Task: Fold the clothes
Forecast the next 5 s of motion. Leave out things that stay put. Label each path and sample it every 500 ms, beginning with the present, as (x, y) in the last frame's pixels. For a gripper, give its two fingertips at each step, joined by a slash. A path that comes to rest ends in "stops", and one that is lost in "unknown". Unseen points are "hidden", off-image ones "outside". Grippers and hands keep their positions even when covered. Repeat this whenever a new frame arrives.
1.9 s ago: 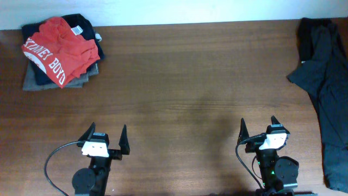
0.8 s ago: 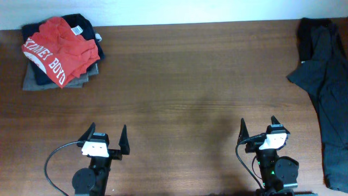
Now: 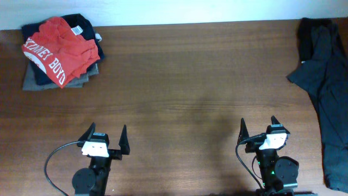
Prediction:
dark green t-shirt: (333, 101) (333, 101) (333, 101) (333, 101) (333, 101) (333, 101) (333, 100) (329, 97) (304, 93) (265, 92) (226, 93)
robot's right gripper: (243, 119)/(272, 117) (234, 120)/(258, 113) (279, 84)/(312, 93) (324, 53)/outside (312, 62)/(337, 70) (304, 62)/(325, 71) (314, 67)/(314, 67) (318, 46)/(318, 46) (237, 41)/(237, 41) (171, 60)/(171, 60) (123, 88)/(123, 88)

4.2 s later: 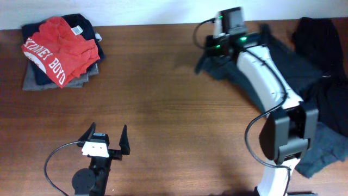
dark green t-shirt: (288, 91) (249, 93) (211, 94) (188, 95) (188, 97) (188, 98) (188, 98) (189, 96) stops
robot's right gripper: (206, 47)/(206, 47) (153, 69)/(153, 69) (113, 95)/(121, 91) (150, 69)/(163, 65) (219, 58)/(219, 58) (215, 73)/(215, 73) (215, 60)/(215, 60) (247, 49)/(248, 49) (237, 38)/(243, 40) (223, 79)/(223, 79) (225, 77)/(225, 77)

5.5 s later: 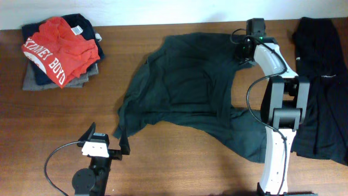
dark green t-shirt: (195, 92) (195, 92) (195, 92) (195, 92) (195, 92) (195, 92) (195, 92) (197, 91) (207, 82) stops
robot's right gripper: (241, 55)/(243, 56) (256, 26)/(278, 38) (235, 26)/(259, 37) (208, 40)/(240, 40) (228, 93)/(260, 93) (222, 126)/(241, 126) (219, 127)/(234, 127) (235, 113)/(235, 113) (276, 63)/(278, 64) (256, 70)/(277, 82) (253, 79)/(274, 93)

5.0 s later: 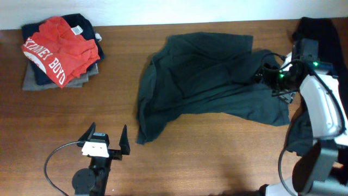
dark green t-shirt: (209, 82) (209, 82) (209, 82) (209, 82) (209, 82) (209, 82) (209, 82) (209, 82) (203, 82) (192, 84) (186, 86)
robot's left gripper: (94, 124)/(123, 126) (93, 124)/(122, 126) (89, 109)/(122, 116) (119, 99)/(143, 106) (131, 120)/(156, 124) (131, 132)/(155, 133) (130, 128)/(144, 128) (133, 128)/(140, 129) (132, 120)/(132, 120) (84, 112)/(84, 112) (80, 117)/(97, 106)
robot's right gripper: (253, 79)/(274, 93) (259, 90)/(282, 105) (258, 88)/(281, 104) (257, 89)/(280, 104) (258, 88)/(280, 103) (258, 87)/(280, 102) (258, 87)/(280, 102) (258, 87)/(280, 102) (257, 91)/(280, 106) (256, 99)/(279, 114) (234, 98)/(255, 110)

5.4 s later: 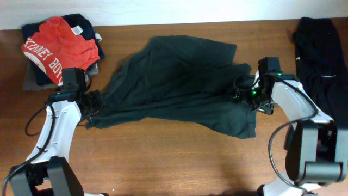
dark green t-shirt: (181, 87) (181, 87) (181, 87) (182, 87) (184, 90) (186, 93) (187, 94) (188, 95) (189, 95) (200, 95) (205, 95)
robot's left gripper: (78, 118)/(99, 104) (78, 117)/(100, 103) (79, 117)/(101, 103) (80, 117)/(101, 102) (79, 117)/(101, 102) (79, 116)/(101, 101) (79, 115)/(101, 100) (79, 114)/(101, 99) (79, 115)/(101, 99) (84, 112)/(105, 97) (144, 59)/(152, 60)
robot's right gripper: (234, 101)/(257, 109) (238, 101)/(251, 104) (246, 110)/(246, 110) (254, 120)/(255, 120) (250, 149)/(251, 149) (234, 156)/(249, 164) (239, 107)/(256, 116) (251, 100)/(251, 100) (251, 93)/(251, 93) (284, 98)/(284, 98) (275, 59)/(287, 68)

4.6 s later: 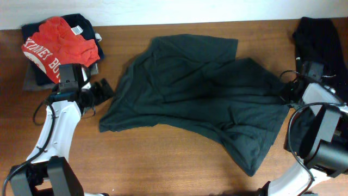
dark green t-shirt: (202, 95) (206, 95) (206, 95) (206, 95) (205, 95) (203, 94) (196, 90) (182, 83) (176, 81) stops
robot's left gripper: (89, 102)/(111, 89) (155, 57)/(156, 58) (171, 31)/(171, 31) (176, 44)/(176, 44) (172, 50)/(172, 50) (159, 46)/(159, 46) (133, 45)/(133, 45) (110, 48)/(110, 48) (90, 42)/(98, 39) (96, 51)/(121, 45) (109, 77)/(122, 74)
robot's right gripper: (287, 99)/(287, 99) (261, 60)/(273, 67) (232, 68)/(247, 73) (229, 71)/(243, 75) (222, 72)/(235, 76) (222, 73)/(236, 77) (222, 74)/(236, 78) (221, 74)/(236, 79) (221, 83)/(237, 87) (236, 105)/(253, 108) (233, 117)/(233, 117)

